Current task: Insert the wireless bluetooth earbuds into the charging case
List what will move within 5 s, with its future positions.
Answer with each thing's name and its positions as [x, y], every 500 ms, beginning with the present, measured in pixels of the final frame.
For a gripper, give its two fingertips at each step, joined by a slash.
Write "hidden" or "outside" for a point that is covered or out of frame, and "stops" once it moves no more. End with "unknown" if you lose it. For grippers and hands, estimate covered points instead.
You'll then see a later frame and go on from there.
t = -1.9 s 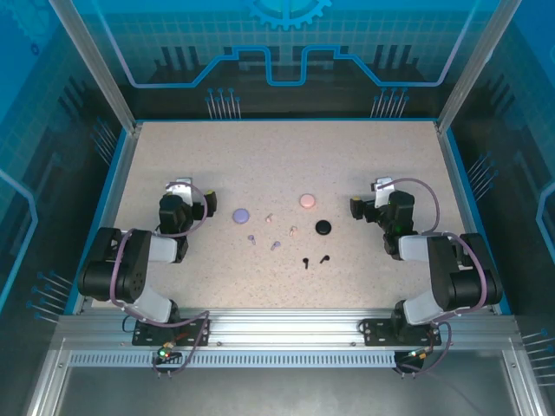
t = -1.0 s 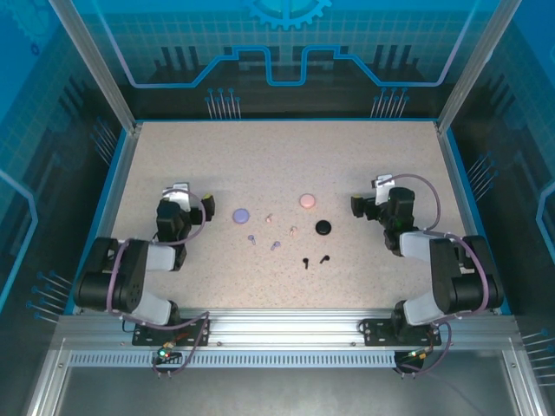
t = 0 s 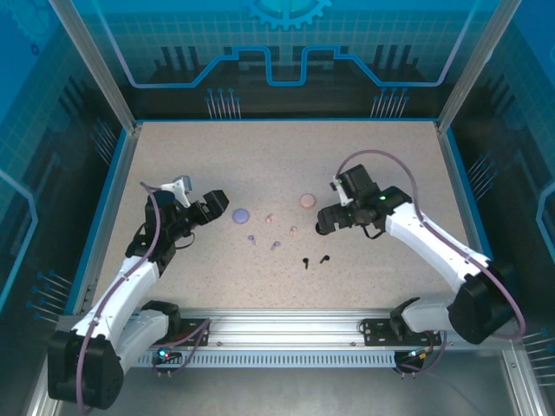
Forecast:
black round charging case: [323, 227] [323, 227] [323, 227] [323, 227] hidden hidden hidden hidden hidden [304, 214] [301, 214]
robot's left gripper: [205, 205]/[225, 195] [211, 210]/[230, 199] [211, 210]/[231, 200] [212, 212]/[231, 201] [212, 212]/[232, 202] [213, 213]/[233, 202] [213, 213]/[233, 202] [213, 213]/[233, 202] [213, 209]/[233, 198] [244, 201]/[260, 195] [278, 210]/[290, 205]
robot's right gripper: [326, 220]/[356, 211] [309, 227]/[334, 214] [300, 226]/[321, 216] [304, 232]/[324, 222] [307, 241]/[327, 230] [312, 240]/[332, 228] [312, 239]/[328, 230] [312, 239]/[325, 231] [314, 237]/[325, 230] [307, 219]/[317, 209] [294, 220]/[302, 207]

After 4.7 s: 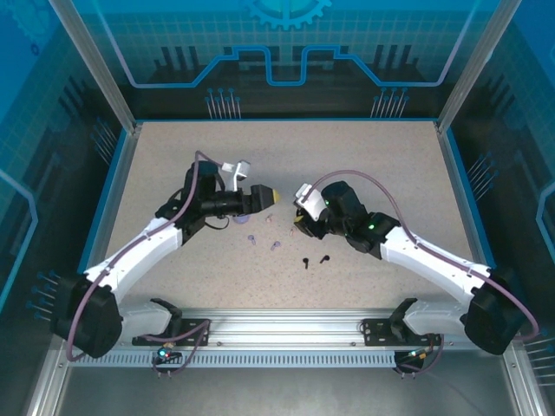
black round charging case: [304, 214] [300, 214] [296, 213] [296, 213] [294, 206] [287, 204] [286, 207] stops
robot's left gripper: [264, 203]/[278, 198] [284, 210]/[294, 206] [291, 213]/[299, 210] [294, 217]/[299, 216] [293, 206]/[296, 207] [286, 205]/[288, 209] [285, 205]/[286, 210] [287, 208]/[288, 213] [287, 207]/[289, 218] [289, 210]/[290, 218] [290, 211]/[291, 216]
robot's right gripper: [299, 218]/[308, 206] [293, 220]/[300, 207] [290, 220]/[297, 207] [289, 220]/[297, 206] [303, 224]/[318, 197] [302, 222]/[304, 198] [294, 220]/[292, 203] [292, 213]/[291, 206] [293, 213]/[292, 206] [293, 213]/[292, 207] [295, 217]/[295, 201]

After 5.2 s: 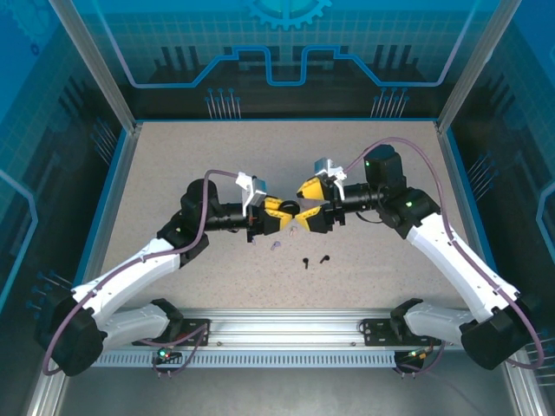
robot's right gripper: [297, 217]/[298, 196] [292, 215]/[295, 196] [294, 209]/[298, 190] [295, 202]/[302, 182] [321, 192]/[340, 181] [336, 250]/[356, 253] [322, 258]/[339, 261] [320, 255]/[334, 257] [319, 256]/[329, 258] stops

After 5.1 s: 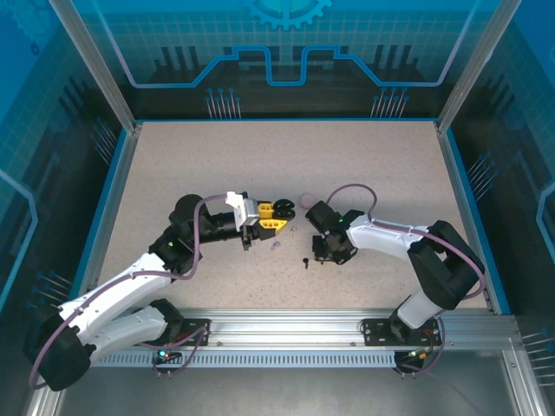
black round charging case: [284, 210] [289, 207] [304, 209] [305, 206] [305, 203] [305, 202] [305, 202] [305, 201] [305, 202] stops
black earbud: [323, 259] hidden hidden hidden hidden hidden hidden hidden [307, 206] hidden hidden
robot's left gripper: [285, 214]/[286, 221] [289, 211]/[291, 217] [304, 212]/[307, 218] [306, 208]/[308, 214] [306, 206]/[309, 211] [306, 205]/[309, 211] [306, 205]/[309, 210] [306, 205]/[309, 211] [306, 205]/[308, 211] [305, 209]/[307, 216] [305, 210]/[307, 216]
robot's right gripper: [321, 256]/[327, 256] [327, 225]/[332, 226] [329, 193]/[334, 193] [315, 195]/[321, 194] [313, 195]/[318, 194] [311, 194]/[316, 193] [308, 197]/[315, 195] [306, 199]/[321, 195] [322, 199]/[345, 193] [305, 201]/[324, 193] [297, 204]/[315, 196]

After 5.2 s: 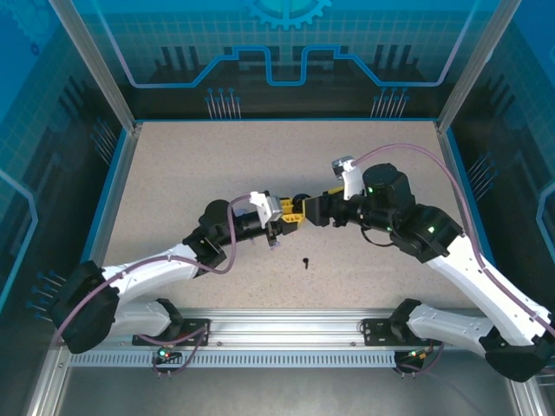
black round charging case: [302, 205] [276, 209] [265, 212] [265, 212] [265, 212] [265, 212] [267, 213] [278, 213] [285, 212] stops
black earbud: hidden [279, 211] [268, 215] [268, 215] [268, 215] [269, 215] [270, 216] [281, 216] hidden hidden hidden
robot's left gripper: [303, 208]/[305, 214] [277, 212]/[280, 218] [265, 215]/[269, 221] [265, 216]/[269, 222] [266, 216]/[269, 222] [266, 216]/[270, 222] [267, 216]/[270, 222] [278, 218]/[281, 224] [287, 216]/[290, 222] stops
robot's right gripper: [305, 203]/[324, 195] [316, 230]/[335, 228] [301, 256]/[317, 253] [300, 263]/[312, 260] [300, 262]/[310, 260] [302, 261]/[309, 260] [304, 252]/[310, 251] [310, 213]/[316, 212] [300, 204]/[305, 201] [287, 205]/[292, 201] [286, 205]/[291, 201]

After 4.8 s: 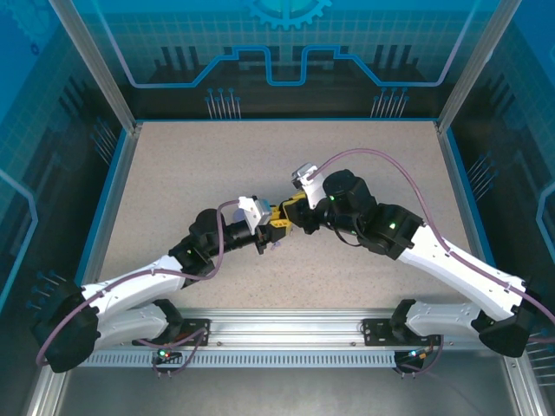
black round charging case: [286, 211] [286, 211] [286, 211] [288, 213] [288, 214] [290, 213] [292, 213] [293, 212] [293, 214] [292, 219] [290, 224]
robot's right gripper: [286, 205]/[291, 201] [283, 209]/[288, 205] [285, 209]/[289, 205] [289, 212]/[293, 208] [285, 216]/[292, 209] [298, 208]/[320, 190] [296, 219]/[314, 200] [285, 223]/[296, 209] [290, 222]/[300, 207] [305, 232]/[316, 201] [300, 241]/[300, 208]

